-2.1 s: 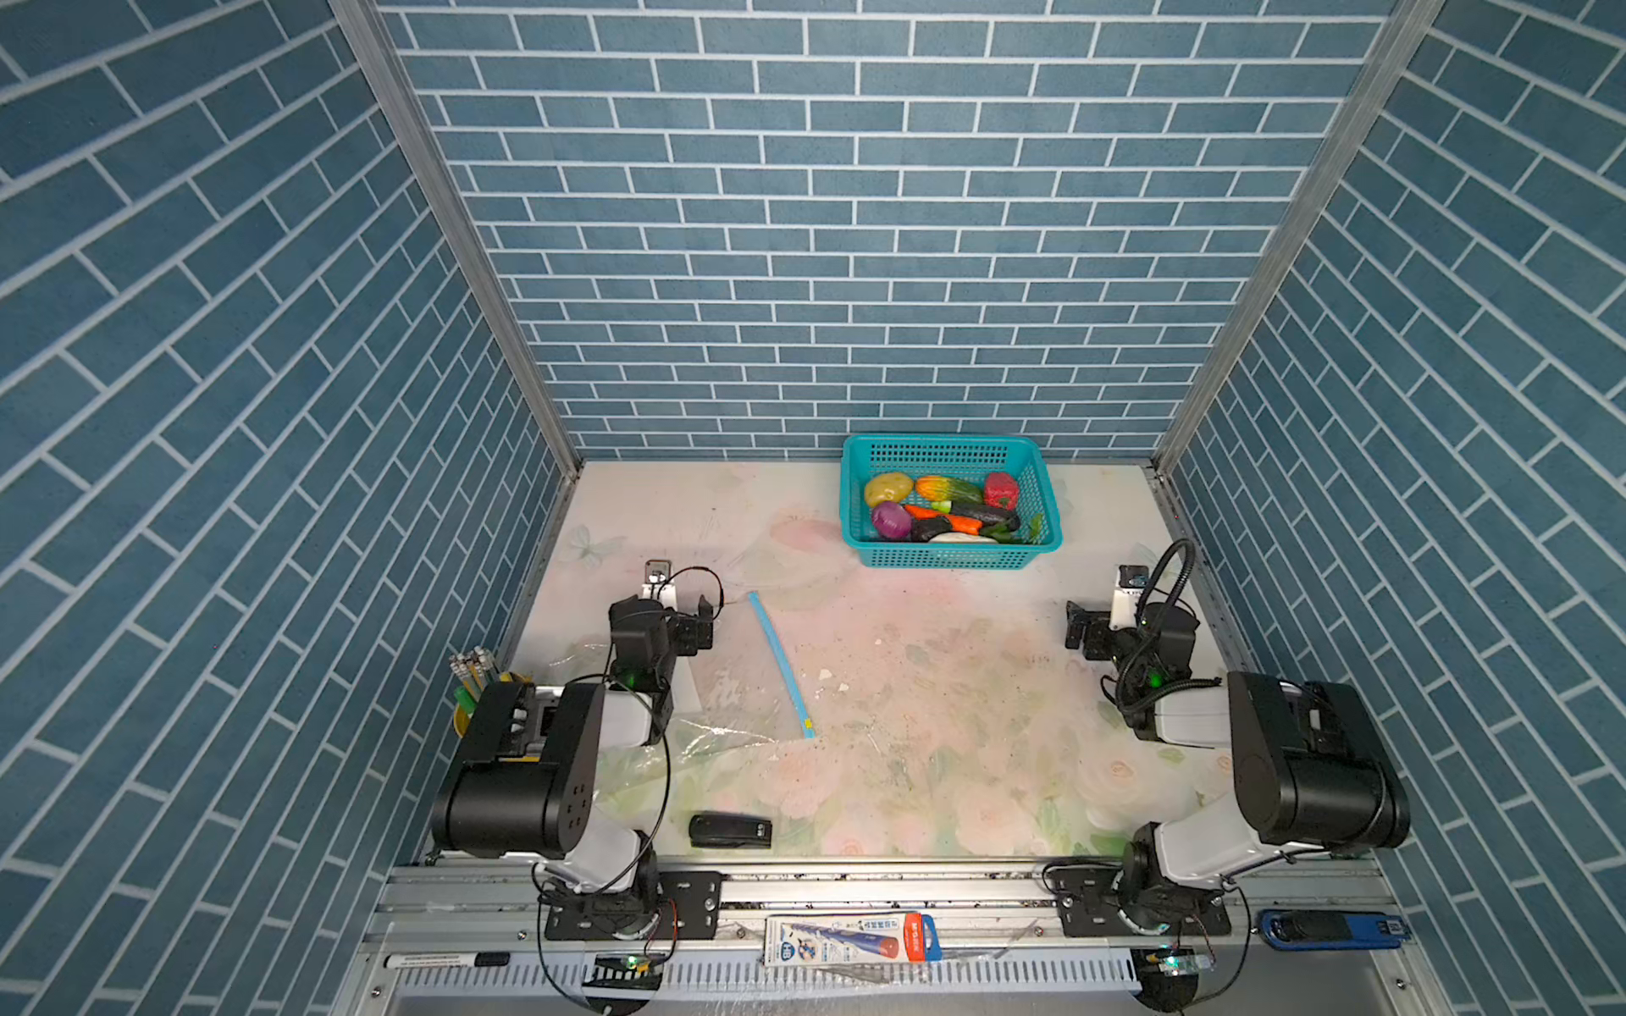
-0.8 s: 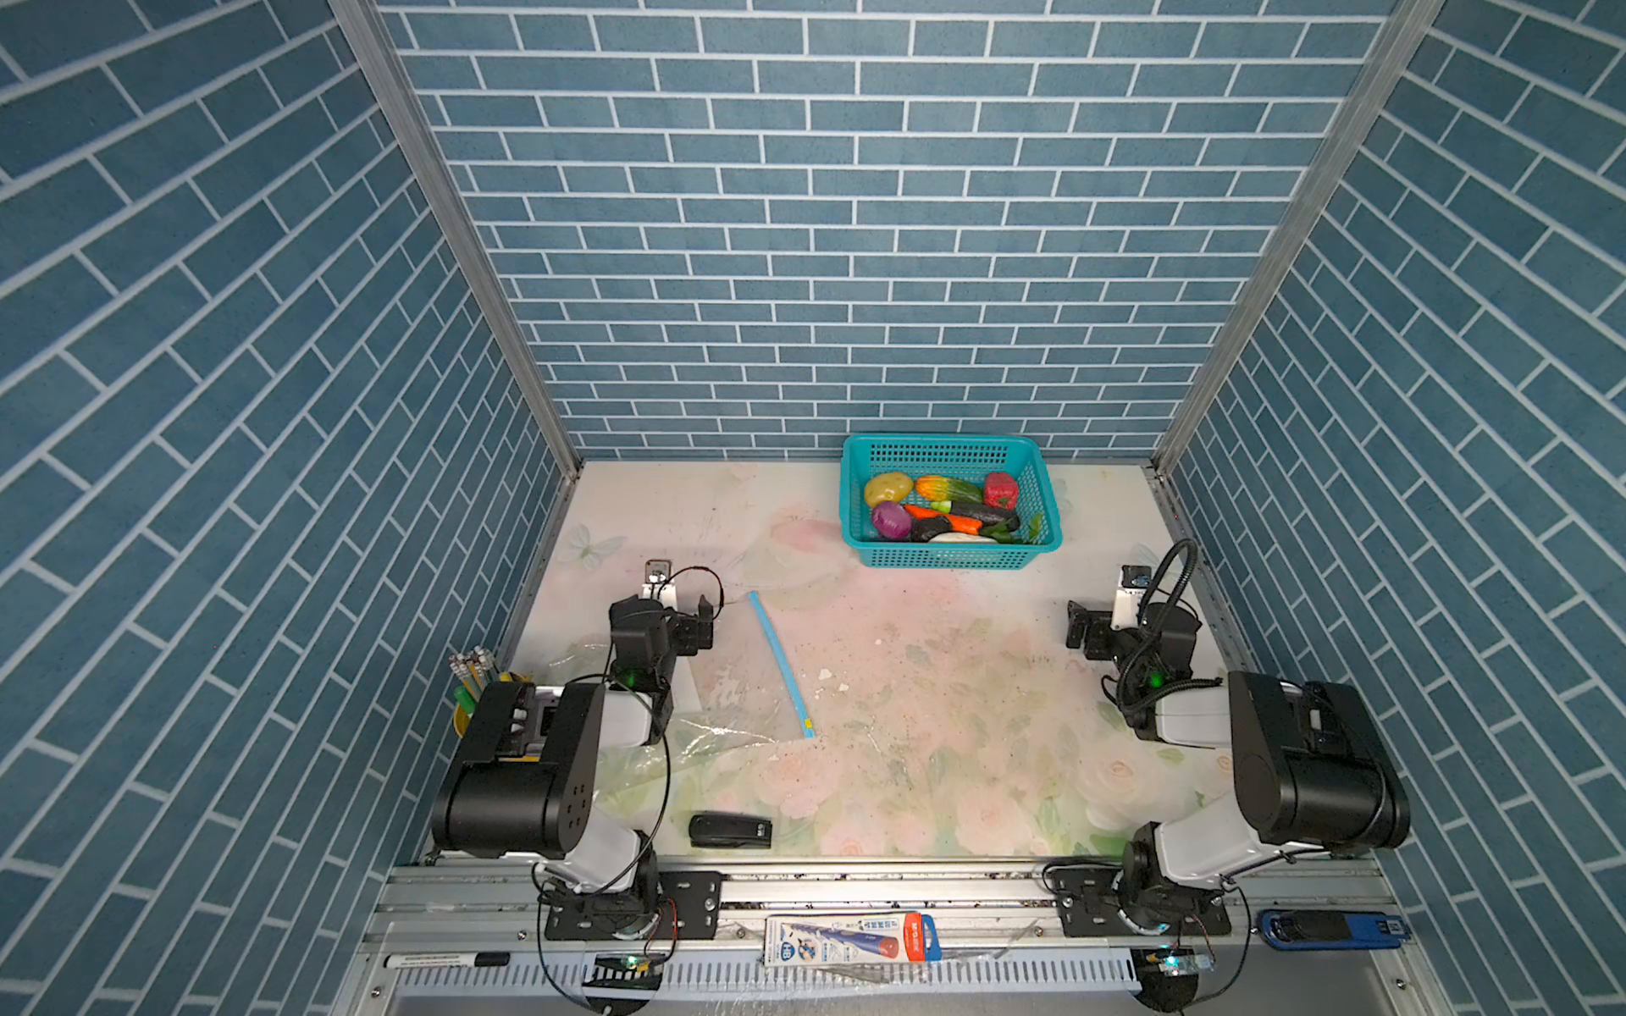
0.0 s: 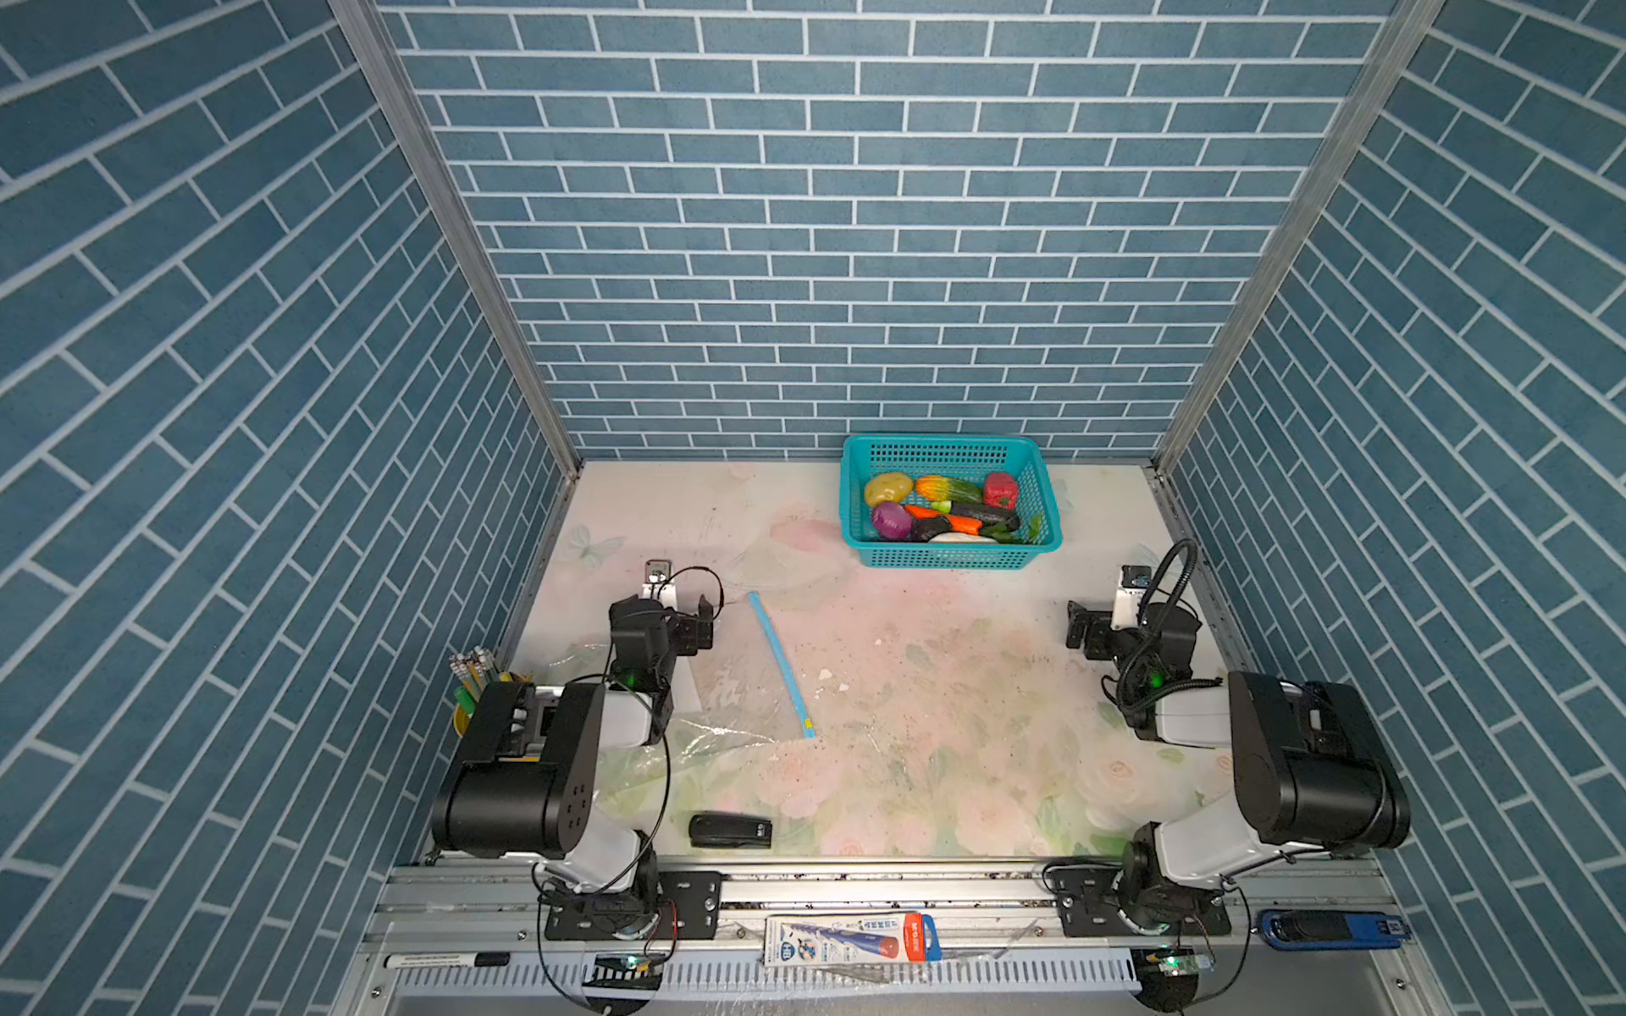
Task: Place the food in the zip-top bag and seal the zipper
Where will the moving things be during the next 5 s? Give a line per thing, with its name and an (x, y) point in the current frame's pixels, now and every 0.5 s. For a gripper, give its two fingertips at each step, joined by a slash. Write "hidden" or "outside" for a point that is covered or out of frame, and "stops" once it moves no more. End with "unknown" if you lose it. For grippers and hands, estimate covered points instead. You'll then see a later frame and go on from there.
robot's left gripper: (641, 598)/(702, 600) (641, 598)/(702, 600) (641, 569)/(704, 572) (745, 499)/(802, 497) (819, 510)/(863, 496) (861, 509)/(903, 494) (882, 511)/(924, 497) (828, 496)/(875, 481) (854, 510)/(898, 496) (880, 504)/(924, 493) (812, 510)/(863, 500)
robot's right gripper: (1072, 605)/(1131, 608) (1074, 605)/(1133, 608) (1079, 591)/(1140, 594) (1070, 519)/(1122, 540) (1035, 520)/(1076, 549) (1032, 505)/(1070, 534) (1036, 506)/(1074, 535) (1044, 522)/(1087, 549) (1044, 524)/(1088, 551) (1050, 519)/(1096, 546) (1029, 532)/(1072, 549)

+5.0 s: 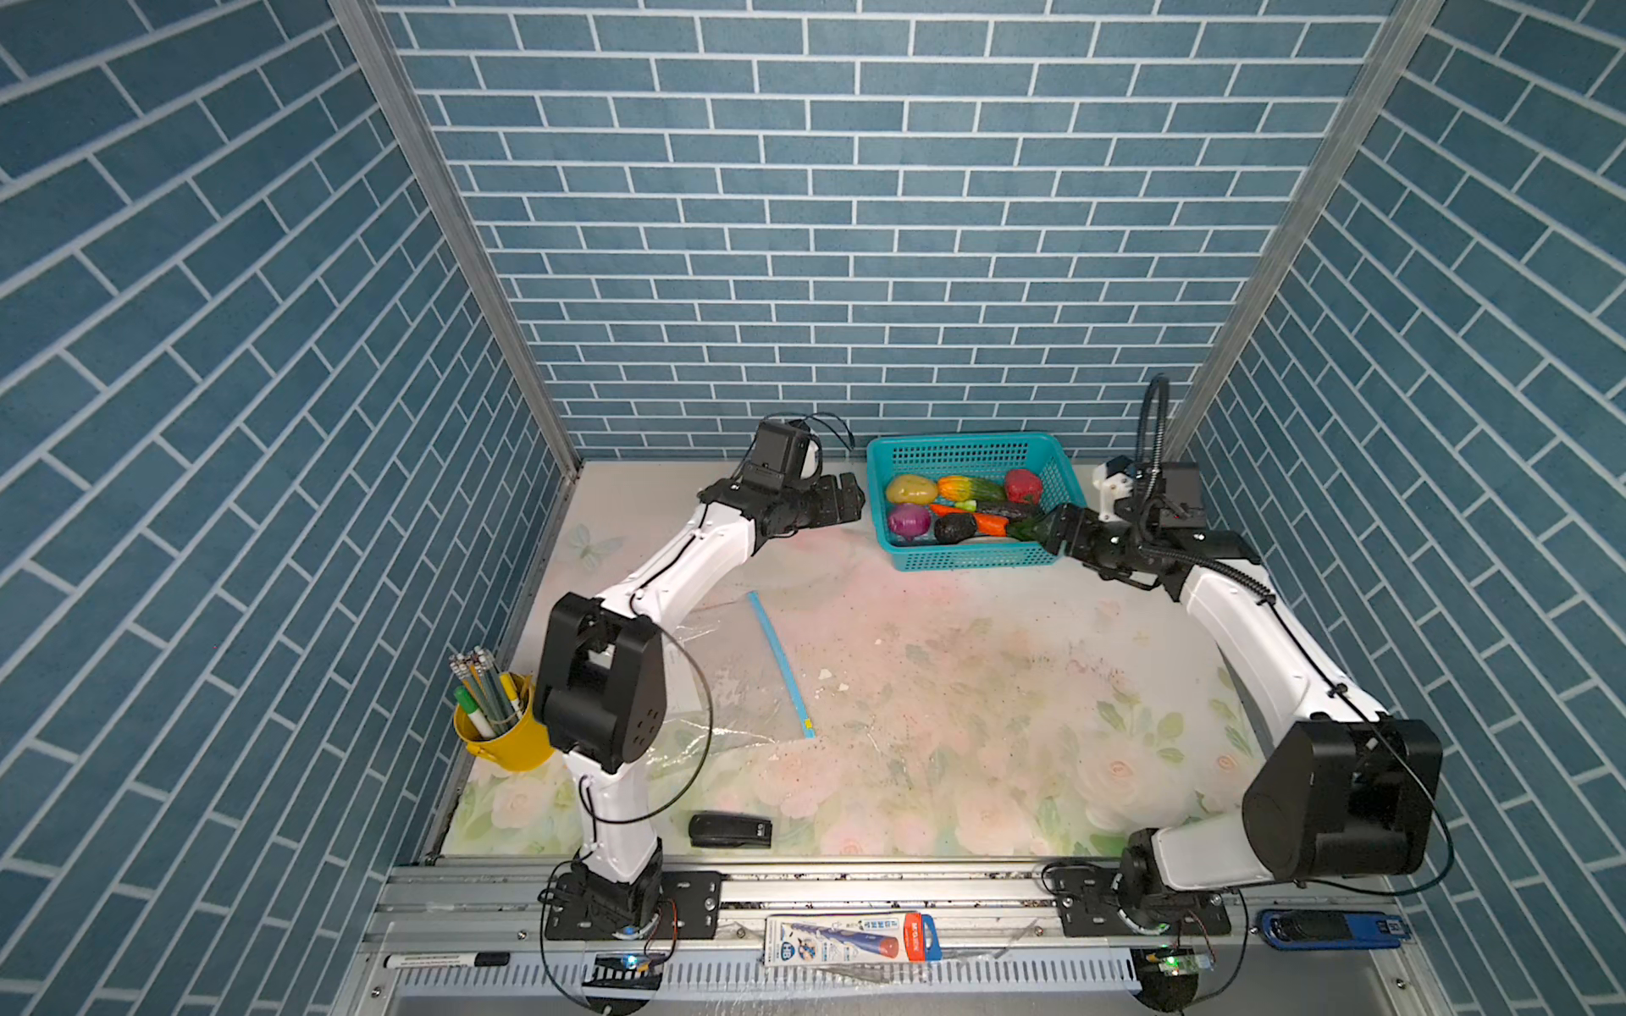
clear zip-top bag with blue zipper: (681, 693) (681, 693) (681, 693) (681, 693) (681, 693) (681, 688) (685, 682) (688, 679) (693, 674) stops
robot's left gripper: (812, 510)/(863, 500) (756, 616)/(808, 603) (712, 647)/(758, 626) (709, 666)/(754, 643) (711, 674)/(755, 651) (716, 675)/(759, 651) (736, 645)/(774, 625) (751, 638)/(788, 623) (756, 641)/(793, 638) (769, 646)/(786, 647) (782, 647)/(788, 647)
robot's right gripper: (1029, 532)/(1072, 549) (894, 638)/(926, 635) (805, 682)/(828, 671) (786, 692)/(799, 685) (784, 689)/(788, 687) (783, 680)/(783, 680) stops

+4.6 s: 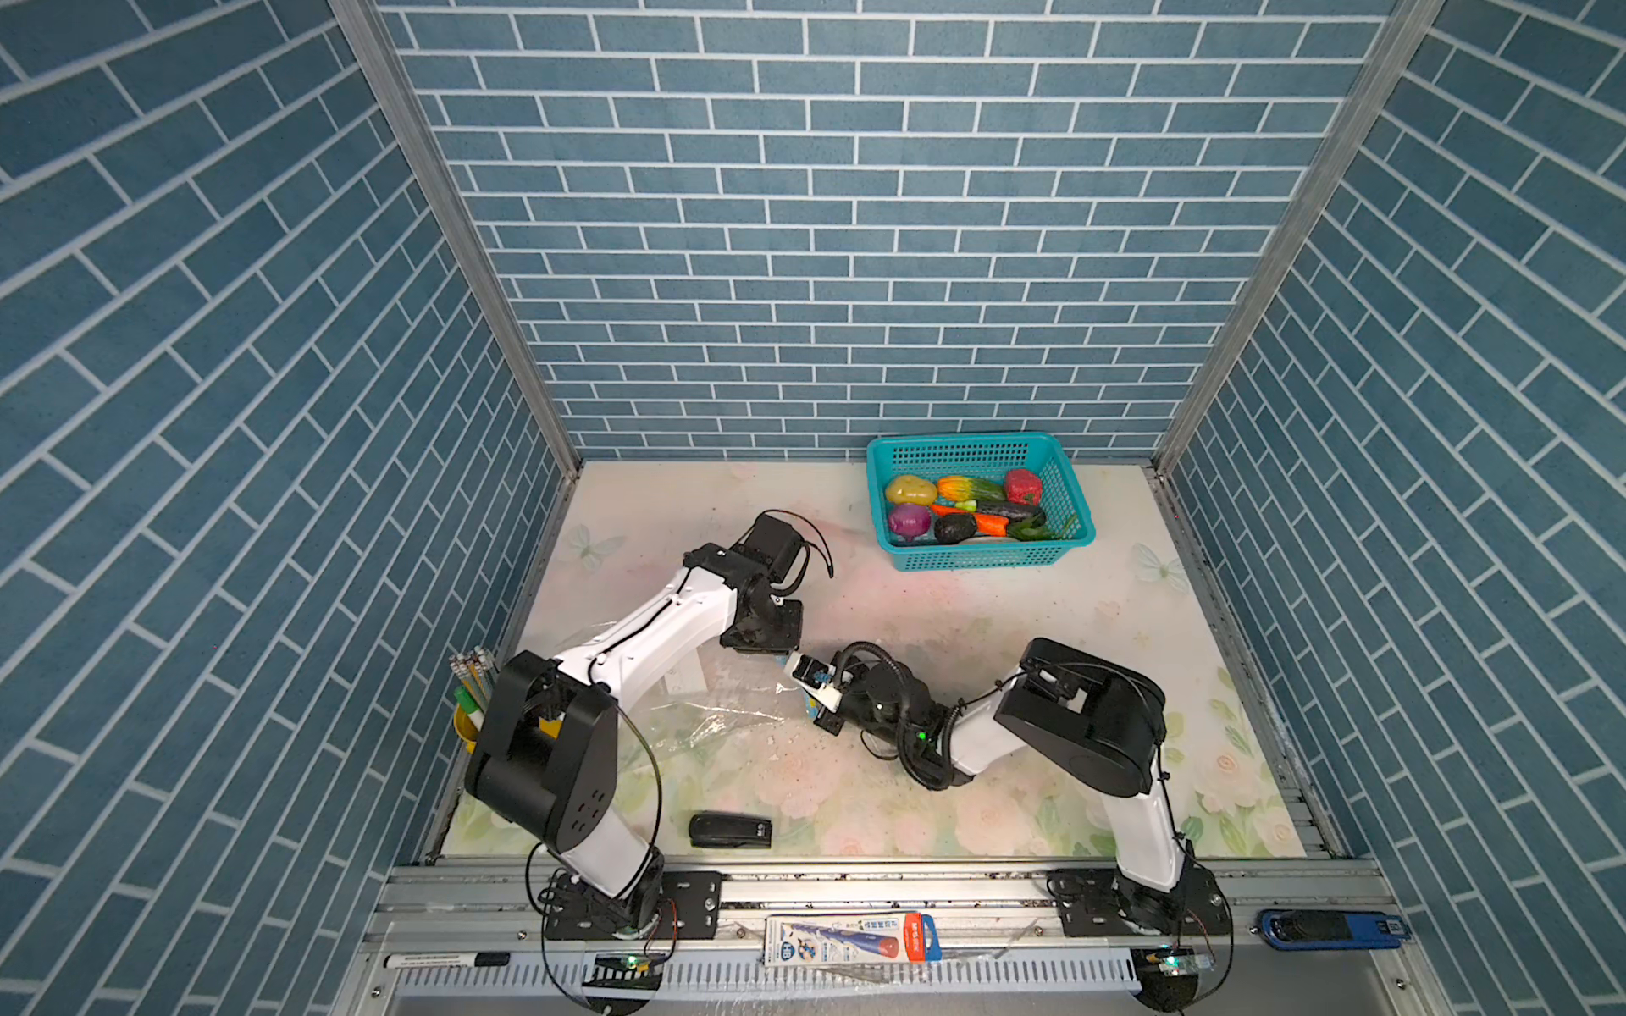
clear zip-top bag with blue zipper: (696, 668) (700, 663) (703, 659) (706, 658) (704, 657) (708, 655) (711, 653) (711, 654) (713, 651) (720, 645) (725, 643)
robot's left gripper: (772, 646)/(787, 646) (783, 647)/(787, 647) (787, 646)/(787, 646) (792, 644)/(793, 644) (796, 639)/(796, 639) (800, 635)/(801, 635) (801, 628)/(801, 628) (799, 627)/(799, 627) (804, 621)/(804, 621) (812, 614)/(812, 614) (817, 612)/(817, 612)
robot's right gripper: (787, 670)/(788, 670) (788, 670)/(788, 669) (790, 669)/(791, 668) (809, 664)/(815, 655) (821, 638)/(822, 637) (804, 640)/(804, 640) (808, 637)/(808, 637) (812, 637)/(820, 629) (907, 532)/(925, 526) (987, 530)/(1003, 529) (998, 545)/(1013, 544)

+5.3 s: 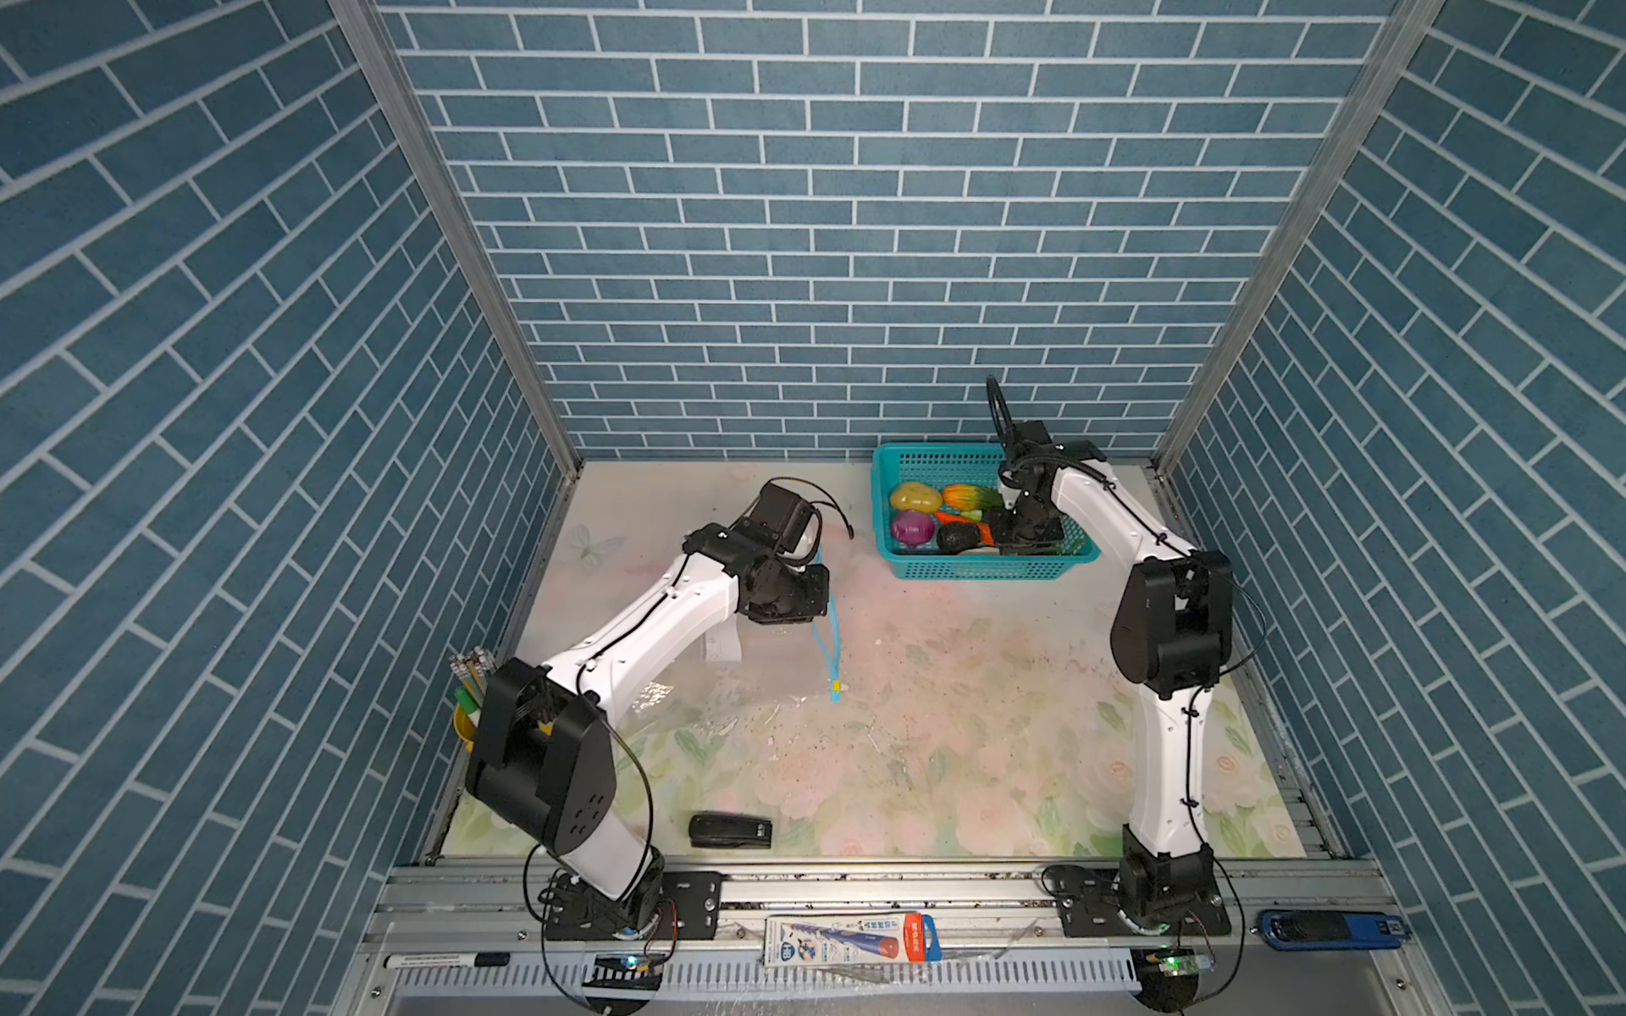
purple toy onion: (912, 528) (915, 533) (912, 538) (910, 551) (907, 561) stops
robot's right gripper: (1000, 552)/(1016, 551) (1001, 563)/(1017, 561) (953, 566)/(968, 562) (947, 581)/(962, 577) (944, 584)/(964, 578) (917, 551)/(947, 551) (897, 547)/(932, 546) (887, 561)/(930, 556) stops

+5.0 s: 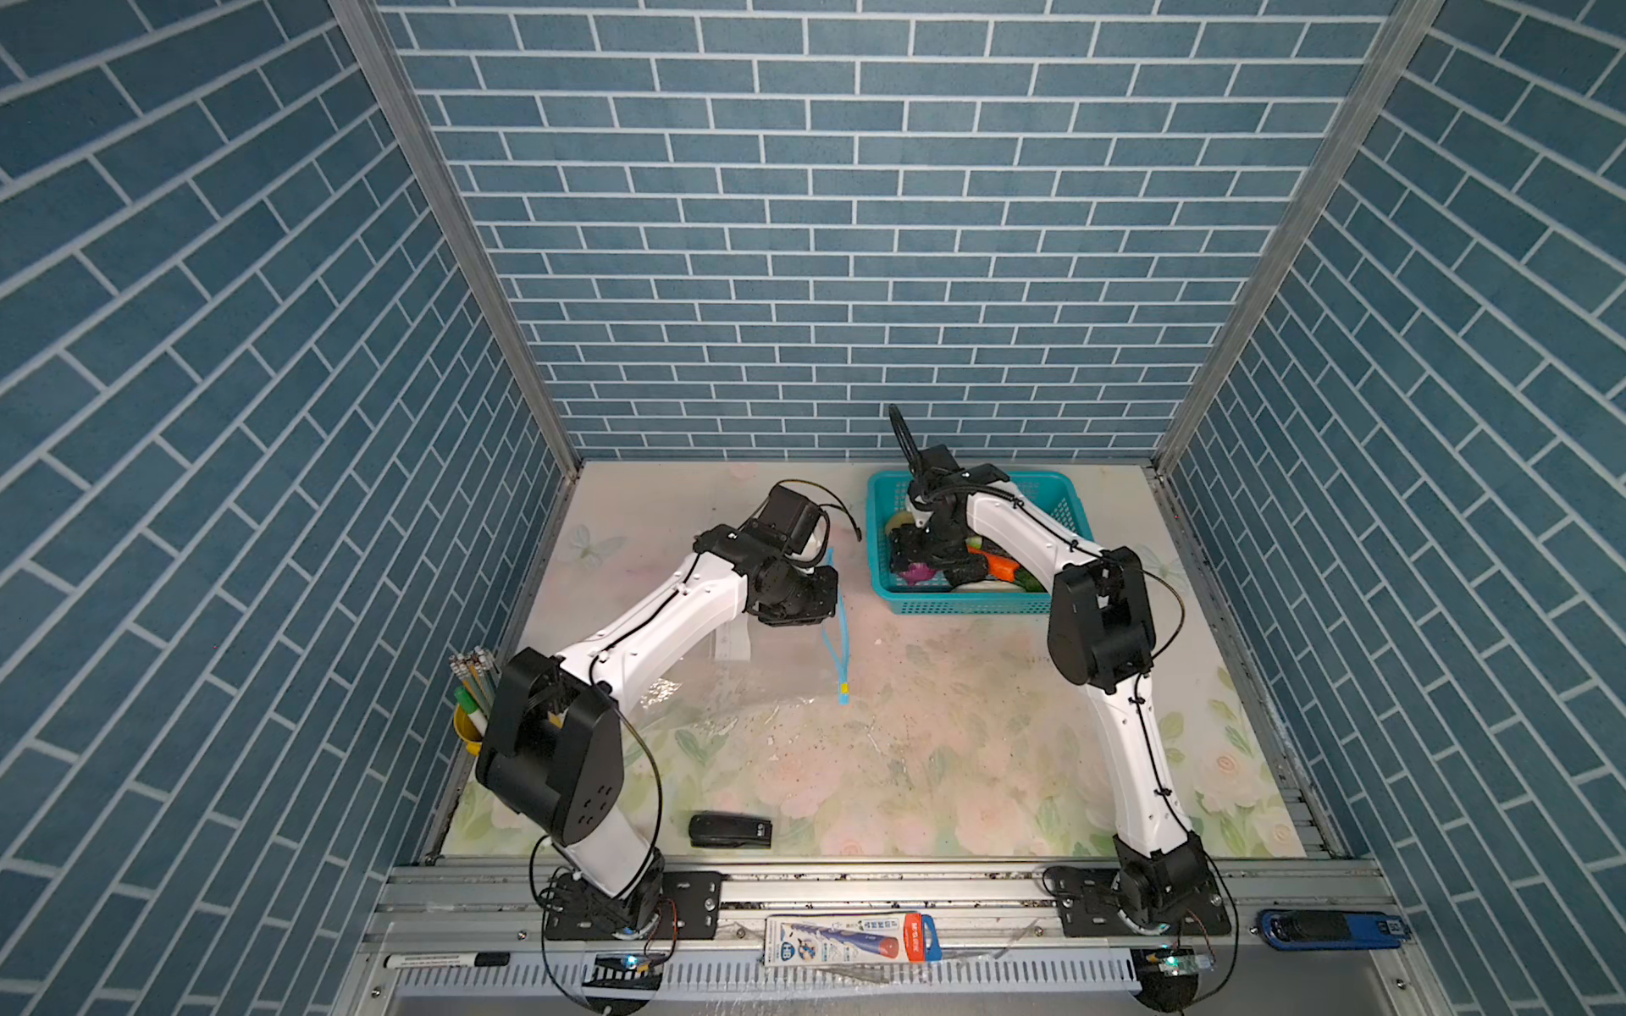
purple toy onion: (915, 566) (922, 549) (930, 536) (921, 541) (893, 556) (867, 573) (859, 583) (861, 589) (863, 595) (865, 598) (862, 611)
robot's left gripper: (828, 613)/(829, 613) (832, 614)/(832, 614) (838, 606)/(838, 606) (838, 600)/(839, 600) (837, 595)/(837, 594) (837, 593)/(837, 593) (838, 589)/(838, 589) (841, 586)/(841, 586) (844, 581)/(845, 581) stops
robot's right gripper: (894, 568)/(934, 566) (900, 547)/(939, 552) (906, 530)/(943, 540) (907, 538)/(940, 546) (871, 568)/(900, 566) (850, 581)/(876, 576) (845, 592)/(871, 588) (845, 597)/(870, 592) (845, 601)/(870, 596) (850, 617)/(869, 595) (852, 632)/(865, 597)

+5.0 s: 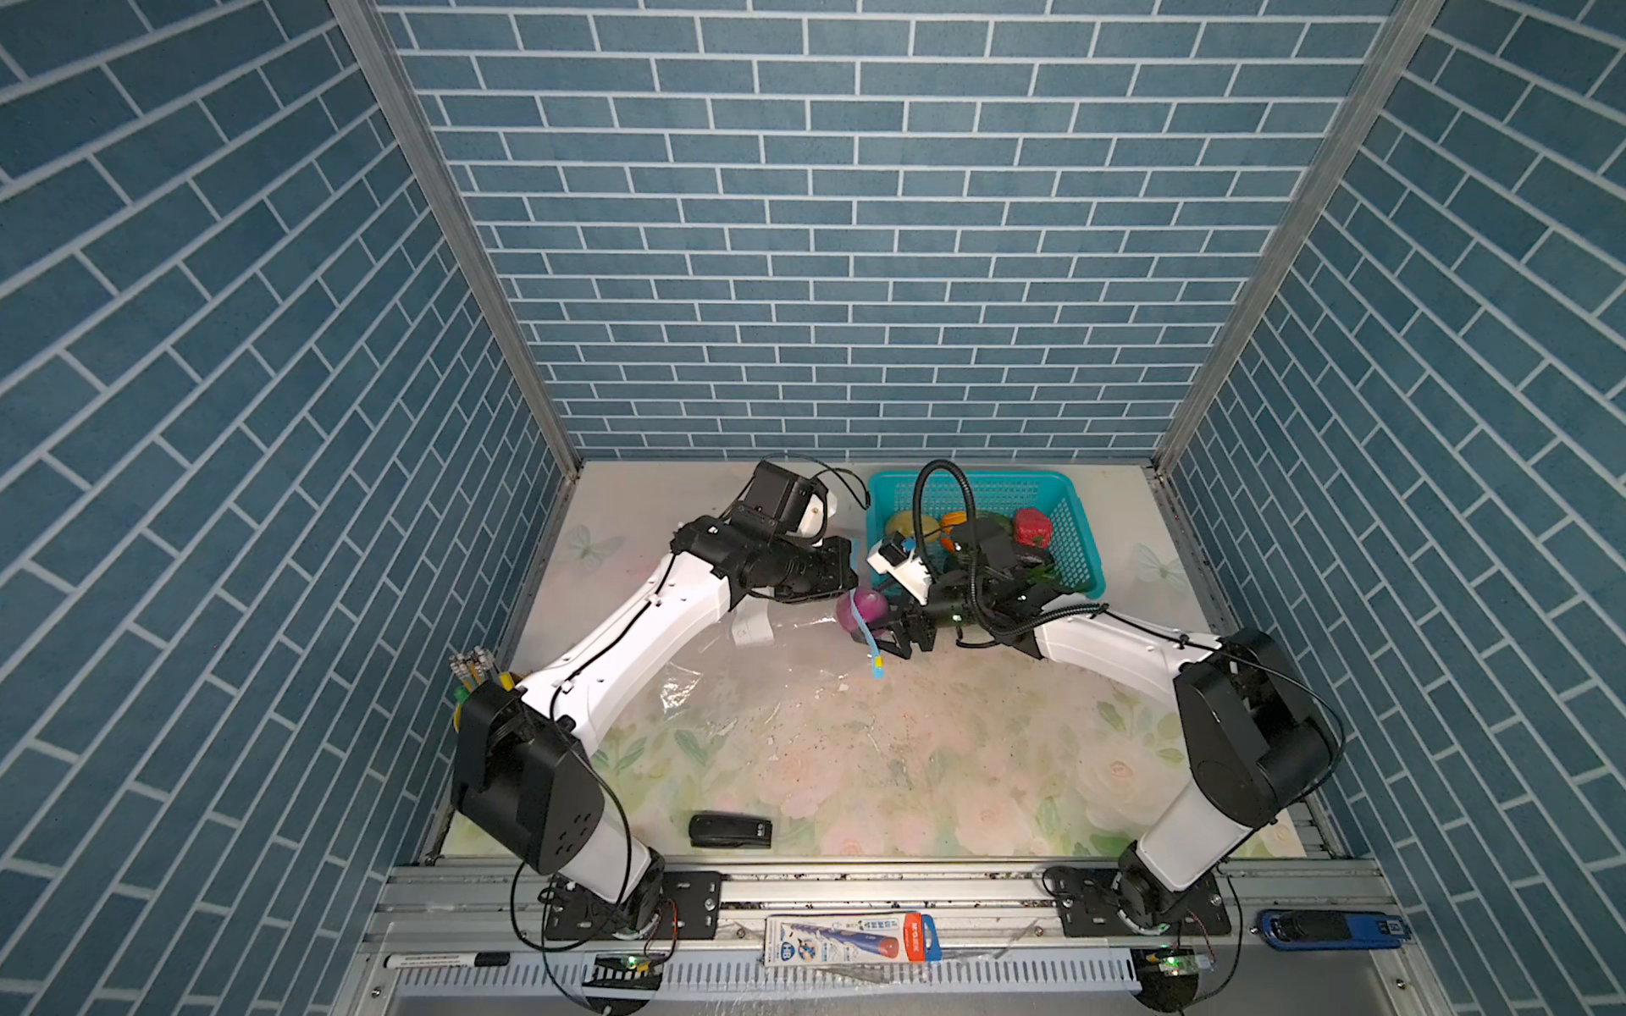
purple toy onion: (861, 612) (863, 617) (866, 620) (865, 622) (863, 626) (854, 629) (751, 614) (730, 619) stops
robot's right gripper: (853, 635)/(865, 600) (856, 643)/(863, 599) (862, 651)/(865, 602) (858, 649)/(860, 602) (858, 651)/(861, 604) (857, 651)/(862, 599) (855, 649)/(860, 596) (867, 640)/(874, 584) (925, 611)/(943, 562) (926, 569)/(944, 529) (914, 554)/(929, 516)

